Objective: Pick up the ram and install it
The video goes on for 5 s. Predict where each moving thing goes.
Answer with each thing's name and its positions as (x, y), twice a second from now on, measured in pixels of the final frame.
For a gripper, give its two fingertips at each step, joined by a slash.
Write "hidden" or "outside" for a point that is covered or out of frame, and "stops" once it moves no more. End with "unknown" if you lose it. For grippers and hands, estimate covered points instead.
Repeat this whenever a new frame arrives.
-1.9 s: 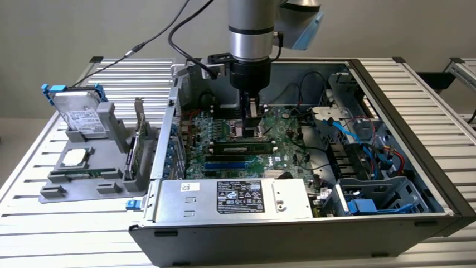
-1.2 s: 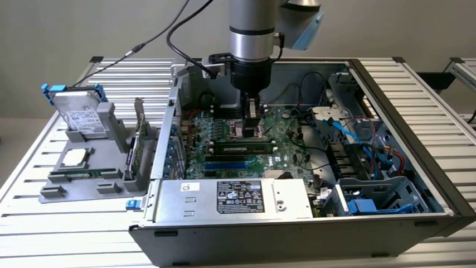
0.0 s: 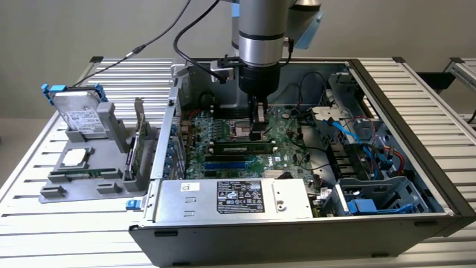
gripper: (254, 138)/(254, 138) (258, 140)/(258, 141) (259, 142)/(259, 142) (259, 143)/(259, 143) (259, 144)/(259, 144) (258, 144)/(258, 144) (259, 142)/(259, 142) (258, 139)/(258, 139) (251, 139)/(251, 139) (244, 139)/(244, 139) (238, 139)/(238, 139)

